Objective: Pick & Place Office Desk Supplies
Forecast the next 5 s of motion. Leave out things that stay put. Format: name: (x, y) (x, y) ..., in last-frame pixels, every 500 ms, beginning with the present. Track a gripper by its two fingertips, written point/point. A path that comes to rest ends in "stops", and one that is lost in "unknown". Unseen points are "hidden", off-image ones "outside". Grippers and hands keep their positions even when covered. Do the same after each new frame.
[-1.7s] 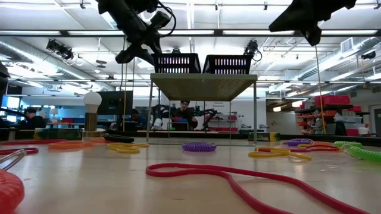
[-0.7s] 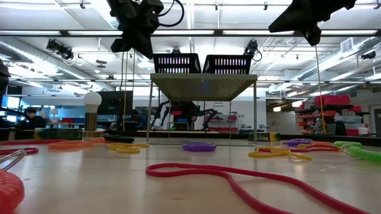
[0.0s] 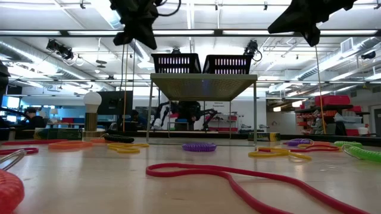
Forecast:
black slotted basket: (176, 64) (177, 64) (180, 64) (184, 64) (181, 64) (177, 64) (178, 64) (180, 64) stops
robot's left gripper: (155, 50)/(155, 50) (149, 61)/(149, 60) (154, 63)/(154, 62) (158, 60)/(158, 60) (149, 59)/(149, 59) (150, 56)/(151, 56) (152, 65)/(152, 65) (156, 60)/(156, 60) (156, 53)/(156, 53) (161, 43)/(161, 43) (151, 70)/(151, 70)
robot's right gripper: (268, 31)/(269, 32) (268, 31)/(269, 32) (268, 31)/(268, 31) (268, 31)/(268, 31) (262, 64)/(262, 64) (247, 70)/(247, 70) (250, 63)/(250, 63) (267, 57)/(267, 57) (300, 70)/(300, 70) (314, 92)/(314, 92) (337, 117)/(336, 119)

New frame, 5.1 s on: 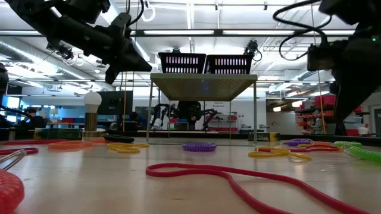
red rubber band: (299, 149) (299, 149) (299, 149) (299, 149) (299, 144) (304, 91) (314, 23) hidden hidden (191, 59) hidden
robot's left gripper: (151, 70)/(151, 69) (150, 73)/(151, 72) (150, 75)/(151, 75) (151, 83)/(151, 82) (153, 86)/(154, 86) (154, 86)/(154, 85) (154, 86)/(154, 85) (154, 85)/(154, 85) (156, 80)/(157, 80) (156, 80)/(156, 80) (146, 63)/(147, 63)
robot's right gripper: (336, 123)/(334, 125) (321, 148)/(319, 147) (313, 144)/(312, 143) (317, 146)/(314, 143) (316, 139)/(315, 139) (313, 67)/(312, 67) outside outside (195, 39)/(195, 39) (197, 50)/(197, 50) (204, 63)/(204, 63)

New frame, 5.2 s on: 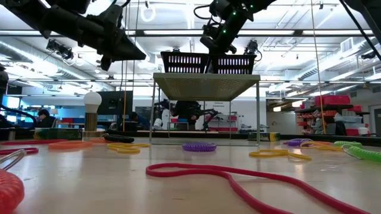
black coil keychain: (118, 139) (118, 139) (118, 139) (118, 139) (118, 139) (118, 139) (111, 116) (127, 66) (157, 39) (175, 50) (180, 50)
robot's left gripper: (145, 57)/(146, 57) (145, 56)/(145, 56) (147, 51)/(147, 51) (109, 78)/(109, 77) (109, 120)/(115, 117) (109, 141)/(113, 140) (104, 119)/(105, 118) (124, 55)/(125, 54) (162, 38)/(163, 37) (173, 55)/(174, 54) (179, 55)/(179, 54)
robot's right gripper: (207, 65)/(207, 65) (204, 64)/(206, 64) (203, 41)/(206, 44) (236, 17)/(236, 17) (255, 9)/(256, 10) (255, 9)/(256, 10) (255, 9)/(255, 9) (255, 9)/(256, 10) (255, 11)/(256, 11) (252, 11)/(253, 12) (249, 16)/(249, 16)

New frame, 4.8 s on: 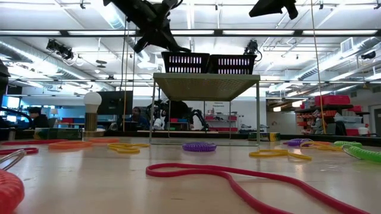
robot's left gripper: (177, 52)/(178, 51) (182, 58)/(184, 57) (179, 55)/(183, 51) (157, 42)/(157, 42) (150, 50)/(150, 50) stops
robot's right gripper: (250, 15)/(250, 15) (248, 16)/(249, 16) (248, 15)/(248, 16) (265, 36)/(265, 36) (273, 88)/(273, 88) (275, 117)/(280, 120) (268, 132)/(277, 137) (277, 129)/(278, 130) (270, 130)/(277, 134) (271, 131)/(271, 131) (288, 103)/(288, 103)

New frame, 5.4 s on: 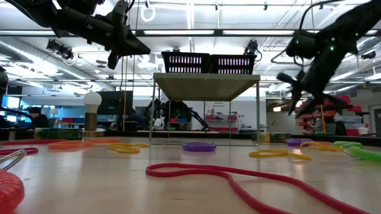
yellow and green crayon box: (271, 137) (271, 137) (267, 137) (267, 134) (272, 125) (277, 117) (277, 120) (278, 122) stops
robot's right gripper: (289, 116)/(295, 119) (279, 128)/(290, 135) (277, 134)/(282, 138) (281, 134)/(281, 134) (278, 110)/(278, 110) (279, 103)/(279, 103) (276, 112)/(276, 112) (276, 114)/(276, 111) (274, 114)/(275, 110) (273, 113)/(275, 107) (273, 102)/(278, 97)

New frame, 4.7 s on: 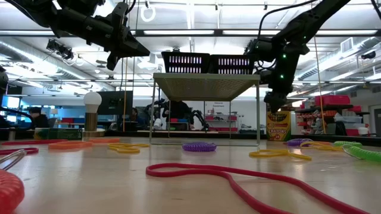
yellow and green crayon box: (279, 124) (279, 124) (279, 124) (279, 124) (279, 124) (279, 124) (278, 118) (268, 83) (238, 32) (227, 51) (226, 58)
robot's right gripper: (273, 112)/(276, 106) (277, 95)/(283, 92) (273, 88)/(279, 90) (274, 109)/(283, 109) (277, 112)/(282, 112) (276, 112)/(283, 112) (284, 118)/(287, 118) (279, 73)/(281, 74) (247, 27)/(248, 29) (237, 50)/(236, 51) (236, 57)/(234, 57)

